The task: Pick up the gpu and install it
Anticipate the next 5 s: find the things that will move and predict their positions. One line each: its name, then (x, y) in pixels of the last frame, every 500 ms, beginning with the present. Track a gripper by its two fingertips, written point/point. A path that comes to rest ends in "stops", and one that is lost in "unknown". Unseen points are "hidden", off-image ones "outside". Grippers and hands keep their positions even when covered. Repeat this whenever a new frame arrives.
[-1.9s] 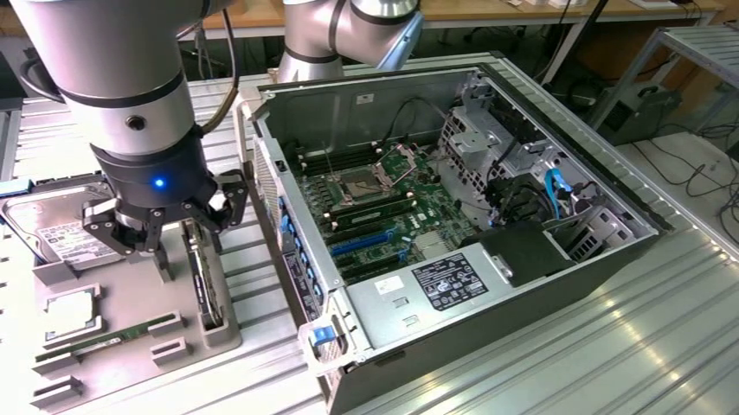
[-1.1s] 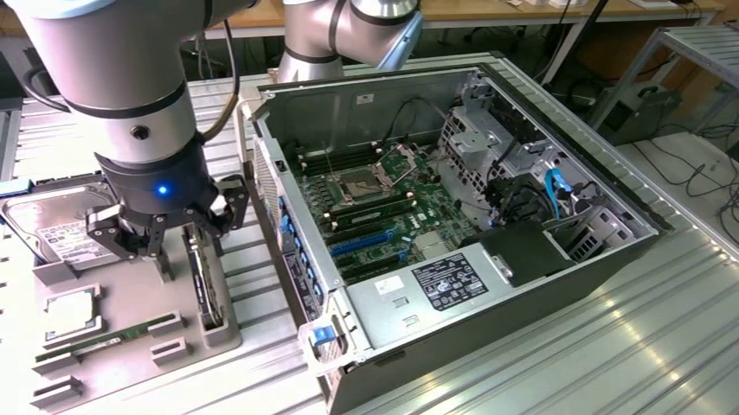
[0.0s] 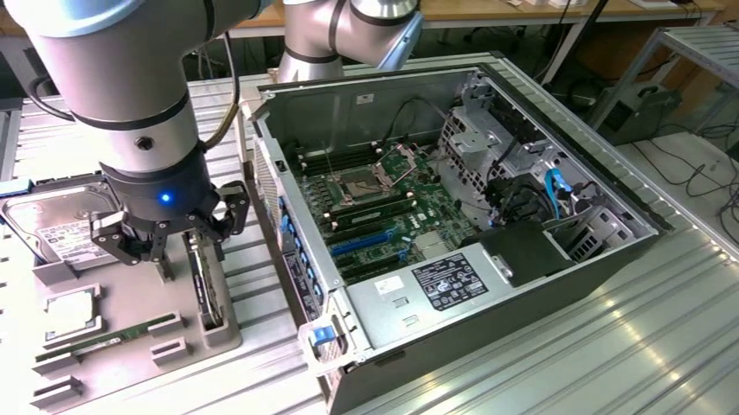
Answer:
gripper: (218, 256)/(172, 270) (218, 258)/(173, 272) (219, 261)/(174, 275) (220, 264)/(176, 278) (220, 266)/(177, 280) (221, 267)/(178, 281) (221, 269)/(179, 283) (221, 271)/(180, 284) (219, 272)/(183, 284) (216, 275)/(187, 284) (213, 276)/(190, 283)

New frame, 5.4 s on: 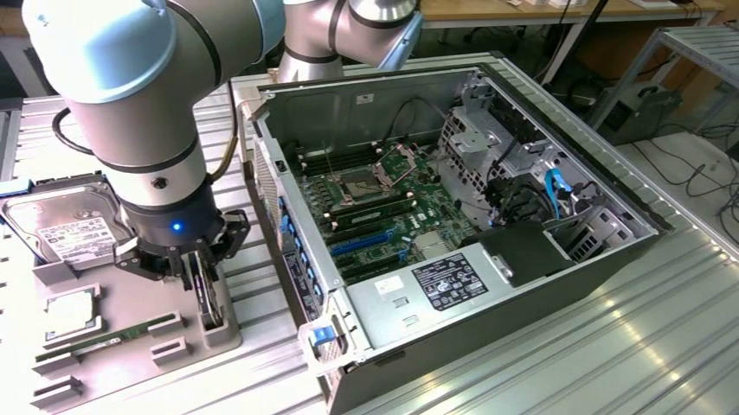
gripper: (213, 276)/(190, 284) (211, 277)/(193, 283) (209, 278)/(195, 282) (209, 277)/(194, 282) (208, 272)/(192, 277) (207, 270)/(191, 275) (206, 268)/(191, 273) (205, 266)/(190, 271) (205, 264)/(189, 269) stops

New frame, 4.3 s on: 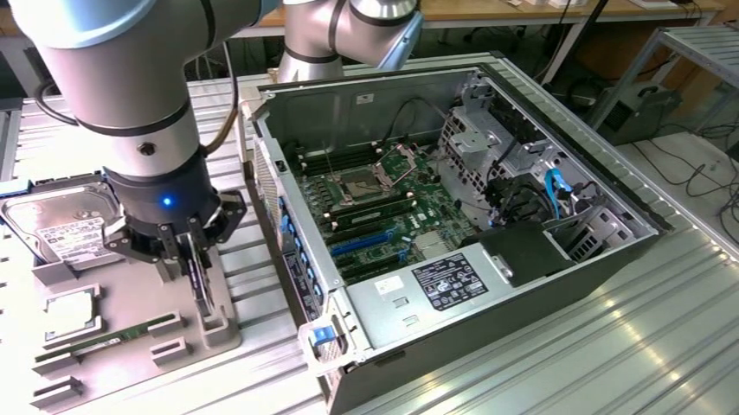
slim black graphics card: (197, 266) (197, 265) (194, 260) (190, 249) (185, 238) (180, 227) (176, 217) (173, 211) (171, 205) (169, 199) (167, 195)
gripper: (204, 263)/(189, 268) (204, 261)/(188, 266) (203, 259)/(187, 264) (202, 257)/(186, 262) (200, 250)/(183, 255) (195, 235)/(177, 240) (187, 211)/(167, 216) (182, 197)/(162, 202) (181, 193)/(161, 198) stops

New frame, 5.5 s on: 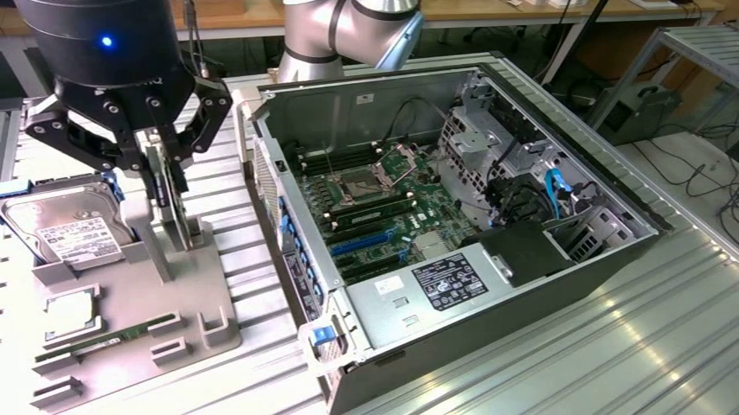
slim black graphics card: (166, 193) (166, 190) (164, 185) (162, 179) (159, 173) (157, 167) (155, 161) (153, 156) (152, 150) (149, 142) (146, 133)
gripper: (179, 186)/(157, 191) (178, 183)/(157, 188) (177, 180)/(155, 185) (176, 177)/(154, 181) (174, 171)/(151, 175) (172, 164)/(149, 169) (170, 159)/(147, 164) (169, 155)/(145, 159) (167, 150)/(143, 154) (165, 143)/(141, 148) (162, 135)/(137, 140)

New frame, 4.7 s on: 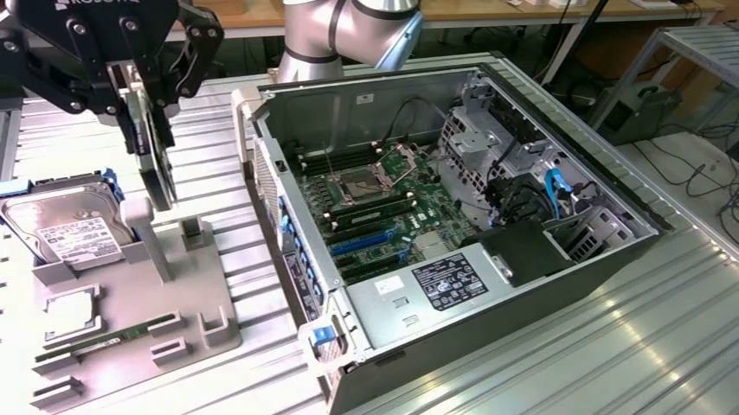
slim black graphics card: (148, 138) (145, 130) (143, 122) (140, 114) (141, 112) (141, 110) (142, 108) (152, 106) (162, 104) (170, 103) (179, 102)
gripper: (164, 140)/(139, 145) (161, 132)/(136, 137) (158, 123)/(133, 128) (156, 116)/(130, 121) (155, 112)/(128, 116) (155, 112)/(128, 116) (158, 111)/(132, 116) (169, 110)/(143, 114) (176, 109)/(151, 113) (184, 108)/(159, 112) (192, 107)/(167, 111)

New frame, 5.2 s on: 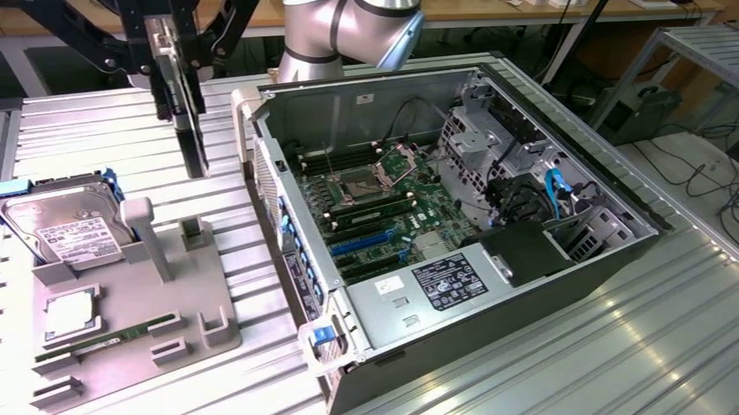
slim black graphics card: (182, 101) (192, 100) (200, 98) (209, 97) (219, 95) (225, 95) (230, 94) (236, 93) (241, 92) (247, 91) (253, 91)
gripper: (194, 107)/(170, 111) (201, 106)/(177, 110) (208, 105)/(184, 109) (216, 104)/(192, 107) (225, 102)/(202, 106) (230, 102)/(207, 105) (234, 101)/(211, 105) (240, 100)/(217, 104) (246, 100)/(223, 103) (251, 99)/(229, 103) (256, 98)/(234, 102)

